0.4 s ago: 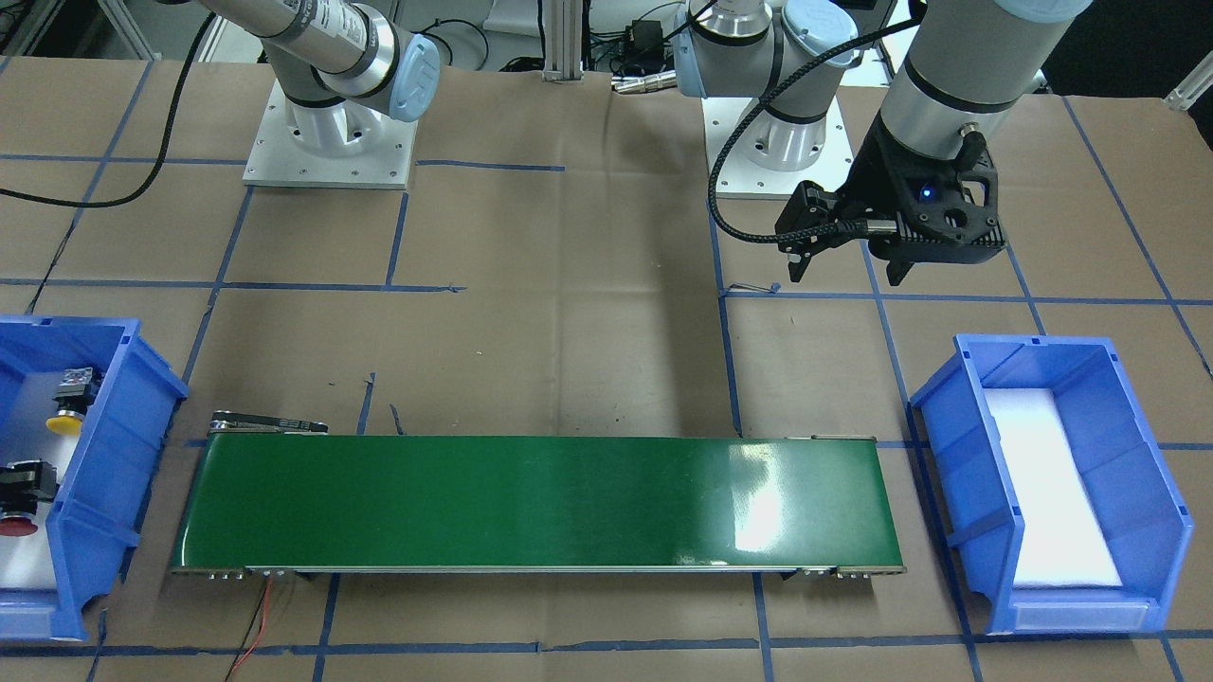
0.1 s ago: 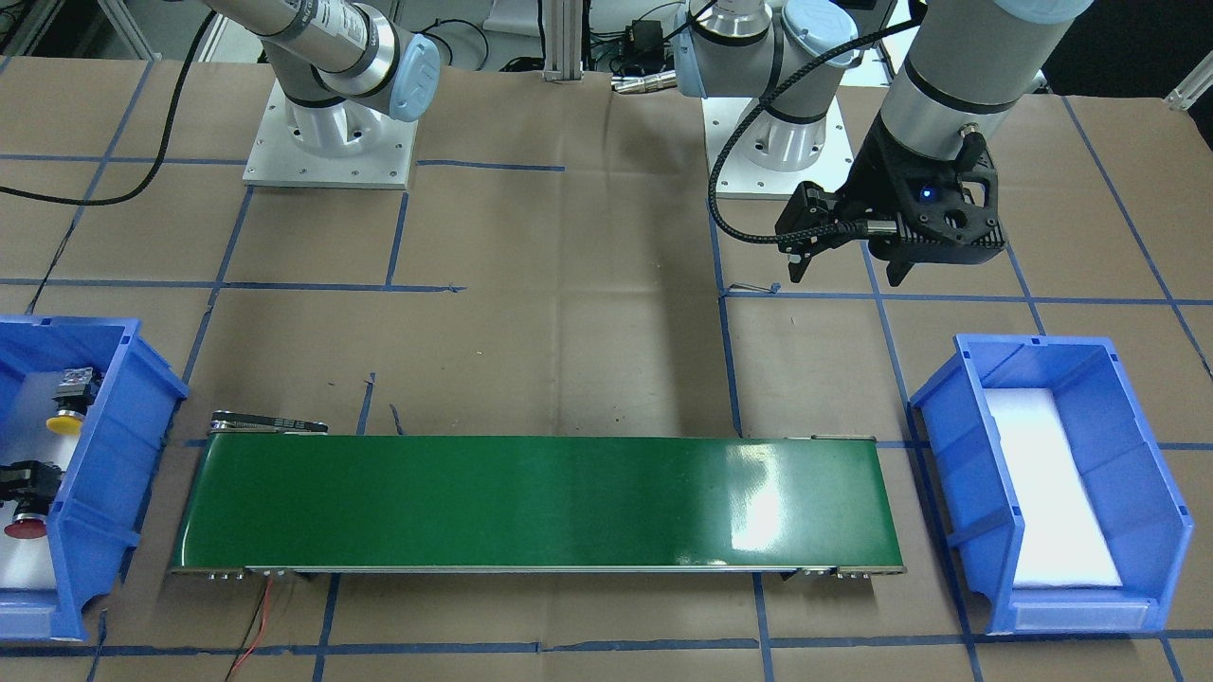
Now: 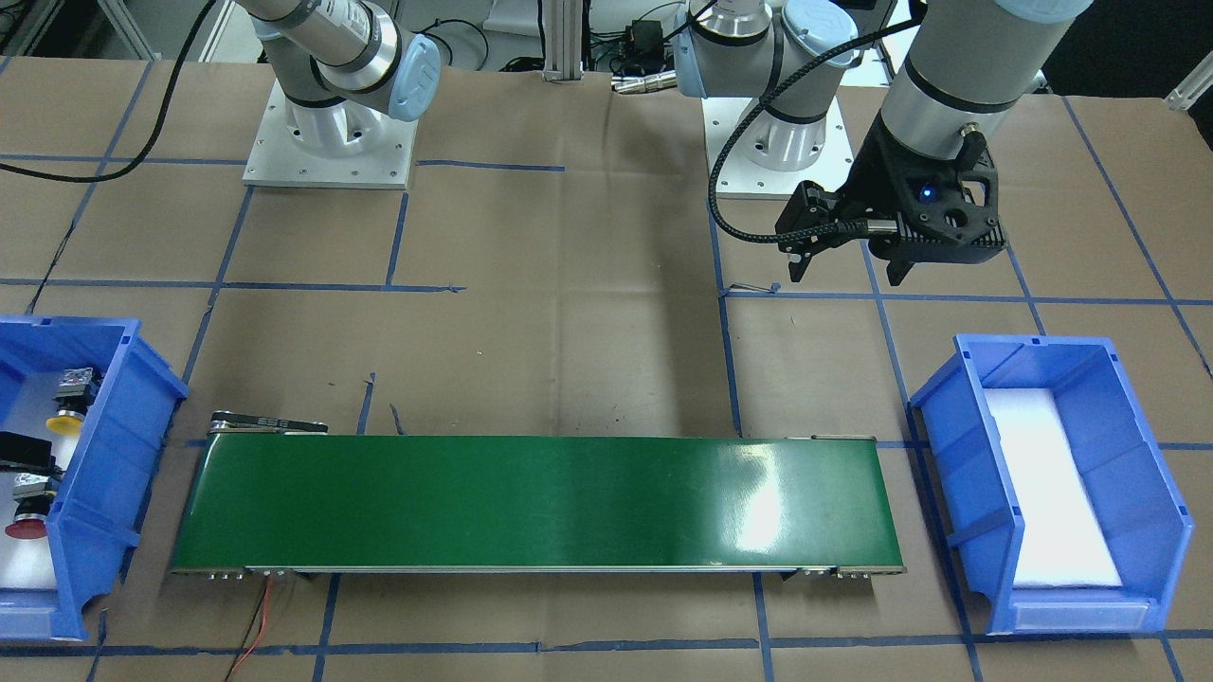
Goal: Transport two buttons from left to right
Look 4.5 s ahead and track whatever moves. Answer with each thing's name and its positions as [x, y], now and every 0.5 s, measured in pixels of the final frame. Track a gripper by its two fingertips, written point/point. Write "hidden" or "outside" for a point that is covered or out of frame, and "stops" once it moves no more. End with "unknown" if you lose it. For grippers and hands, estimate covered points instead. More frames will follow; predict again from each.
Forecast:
robot's right gripper: [46, 466]/outside outside [159, 336]/[49, 326] [355, 285]/[254, 276] [369, 252]/[273, 244] [373, 249]/[276, 243] [388, 242]/[293, 243] stops

